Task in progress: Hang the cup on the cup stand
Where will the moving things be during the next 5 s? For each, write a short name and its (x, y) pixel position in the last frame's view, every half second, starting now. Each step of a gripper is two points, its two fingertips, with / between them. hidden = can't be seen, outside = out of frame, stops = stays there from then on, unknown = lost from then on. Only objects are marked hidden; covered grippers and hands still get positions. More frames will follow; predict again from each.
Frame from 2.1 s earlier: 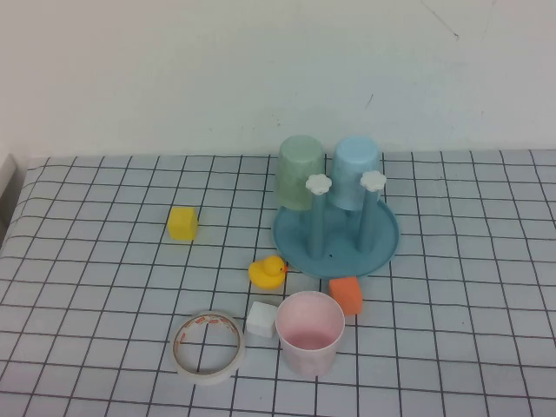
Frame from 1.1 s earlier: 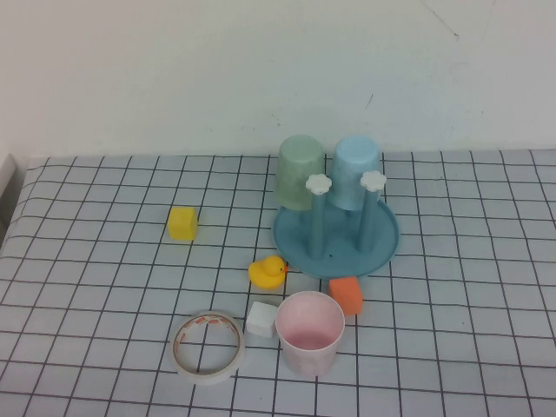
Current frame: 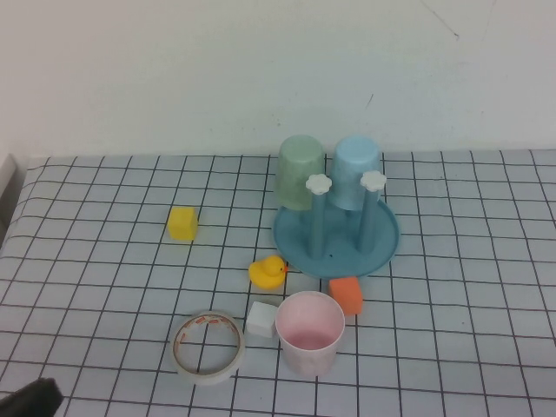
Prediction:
pink cup: (310, 333) (310, 333) (310, 333) (310, 333) (310, 333) (293, 310) (276, 288) (253, 235) (221, 137) (222, 142) (221, 142)
robot's left gripper: (46, 387)/(46, 387) (96, 283)/(96, 283) (223, 309)/(223, 309) (275, 292)/(287, 302) (277, 309)/(307, 329) (286, 313)/(286, 314) (270, 229)/(271, 229) (251, 217)/(252, 218) (187, 107)/(188, 107) (188, 112)/(190, 112) (189, 113)/(190, 114)
robot's right gripper: outside outside outside outside outside outside outside outside (536, 329)/(536, 331) (336, 168)/(340, 216) (249, 87)/(269, 136)

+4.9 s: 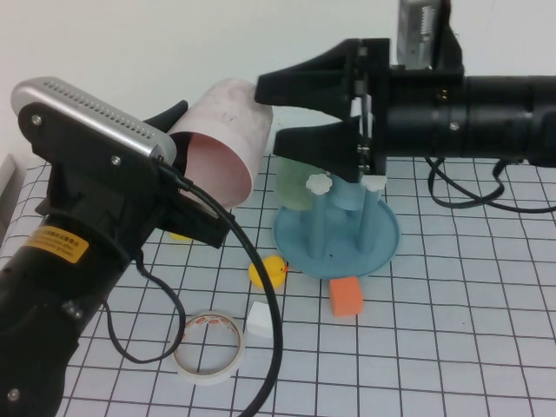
pink cup: (222, 142) (218, 140) (231, 154) (230, 158) (250, 75) (309, 80) (332, 104) (328, 157) (330, 160) (326, 177) (323, 193)
robot's left gripper: (189, 113)/(190, 113) (189, 112)/(191, 113) (202, 116)/(203, 117) (193, 112)/(211, 121) (166, 146)/(222, 176) (116, 271)/(117, 272) (82, 321)/(82, 321) (80, 319)/(81, 319) (80, 319)/(80, 319) (80, 319)/(80, 319) (91, 378)/(91, 378)
robot's right gripper: (257, 90)/(275, 139) (234, 75)/(257, 127) (210, 89)/(233, 142) (206, 94)/(228, 142) (232, 8)/(255, 35) (278, 50)/(311, 33) (301, 88)/(336, 67) (297, 142)/(328, 122) (299, 146)/(331, 126) (295, 150)/(329, 130) (315, 78)/(317, 78)

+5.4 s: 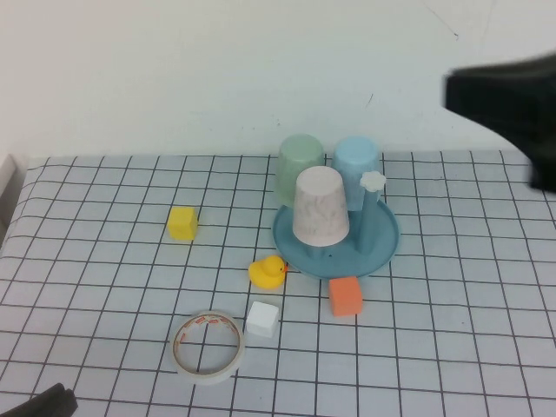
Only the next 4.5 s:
robot's left gripper: (66, 395)/(66, 395) (66, 396)/(66, 396) (66, 396)/(66, 396) (66, 396)/(66, 396) (66, 396)/(66, 396) (66, 396)/(66, 396) (66, 396)/(66, 396) (66, 396)/(66, 396) (17, 393)/(18, 393) outside
robot's right gripper: (449, 89)/(449, 88) outside outside outside outside outside stops

